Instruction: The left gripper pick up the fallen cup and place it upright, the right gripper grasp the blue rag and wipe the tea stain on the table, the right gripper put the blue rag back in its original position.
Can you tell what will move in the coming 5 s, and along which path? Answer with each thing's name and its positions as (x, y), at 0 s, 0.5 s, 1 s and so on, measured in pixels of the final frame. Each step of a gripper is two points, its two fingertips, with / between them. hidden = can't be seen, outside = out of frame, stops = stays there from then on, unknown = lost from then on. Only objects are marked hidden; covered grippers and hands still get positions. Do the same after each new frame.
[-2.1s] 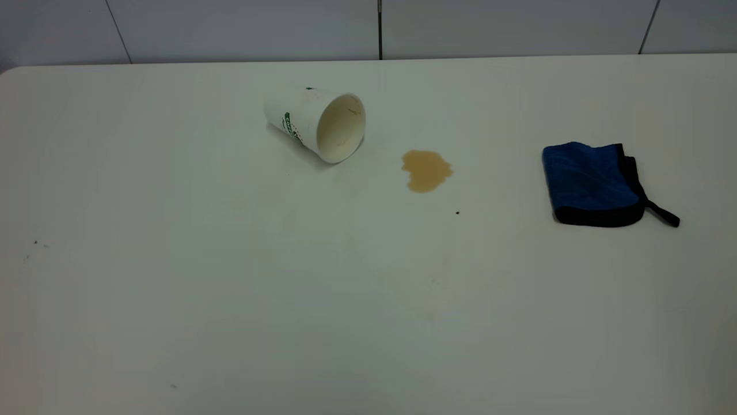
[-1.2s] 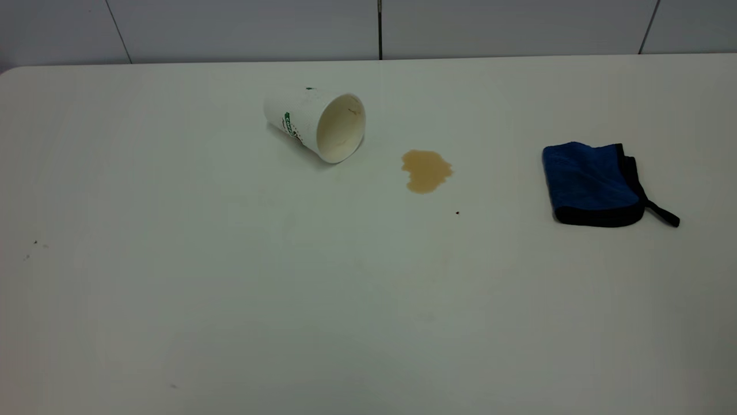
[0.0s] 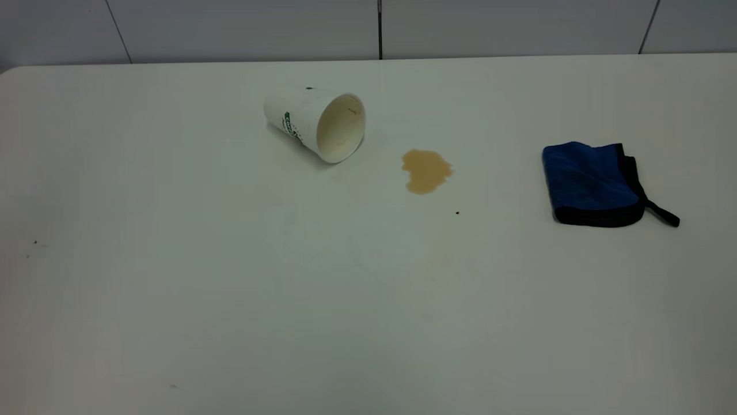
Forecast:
white paper cup: (318, 124) (318, 124) (318, 124) (318, 124) (318, 124) (318, 124) (315, 123) (304, 118) (292, 113) (284, 112) (287, 116)
robot's left gripper: outside outside/(10, 50) (226, 70)/(269, 96) (309, 73)/(343, 107) (311, 65)/(343, 96) (318, 85)/(346, 115) (300, 91)/(326, 120) (297, 82)/(298, 83) (278, 68)/(278, 68) (259, 105)/(259, 105) (266, 115)/(276, 116)

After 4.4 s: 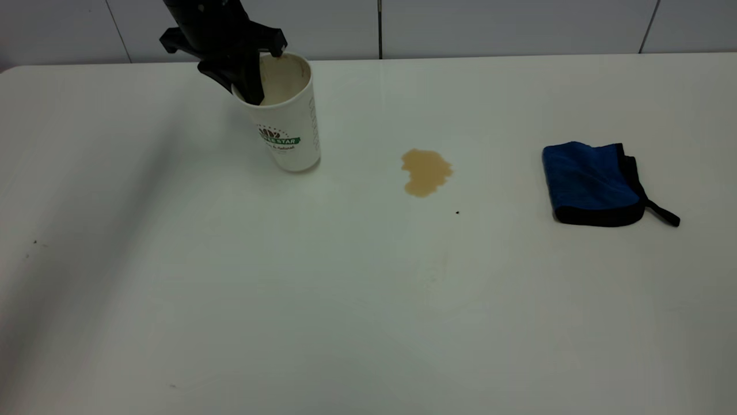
robot's left gripper: (258, 99)/(258, 99) (265, 117)/(272, 117) (258, 78)/(285, 79) outside outside outside outside outside outside outside outside

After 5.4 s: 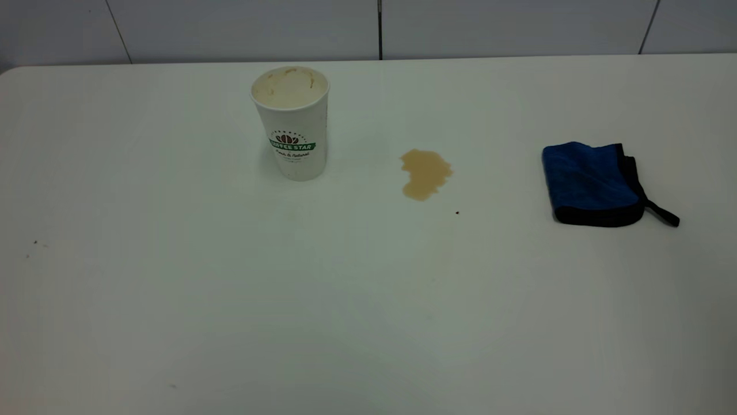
blue rag with black trim: (597, 186) (597, 186) (597, 186) (597, 186) (532, 177) (464, 168) (419, 197) (409, 194) (418, 161) (481, 141) (561, 168)
robot's right gripper: outside (705, 108)/outside (603, 165)/(647, 151) (578, 183)/(613, 165) (574, 178)/(577, 176) (461, 142)/(463, 140) (406, 180)/(408, 178) (394, 192)/(397, 189) (410, 156)/(412, 154) (479, 145)/(482, 142) (562, 171)/(564, 170)

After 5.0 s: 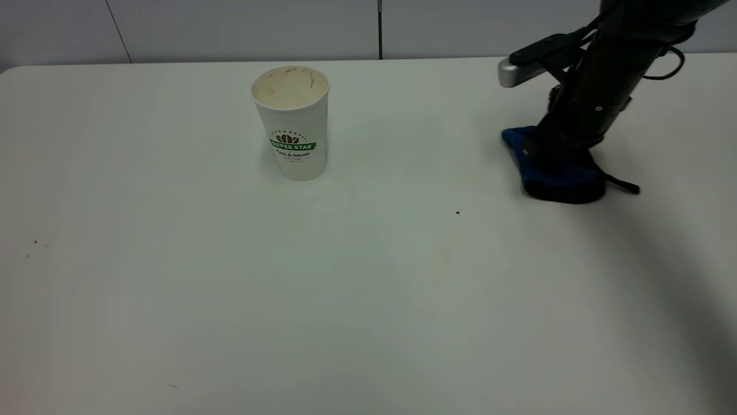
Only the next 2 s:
blue rag with black trim: (557, 166) (600, 193) stops
robot's right gripper: (553, 167)/(556, 166) (587, 182)/(603, 177) (665, 13)/(720, 3) outside outside

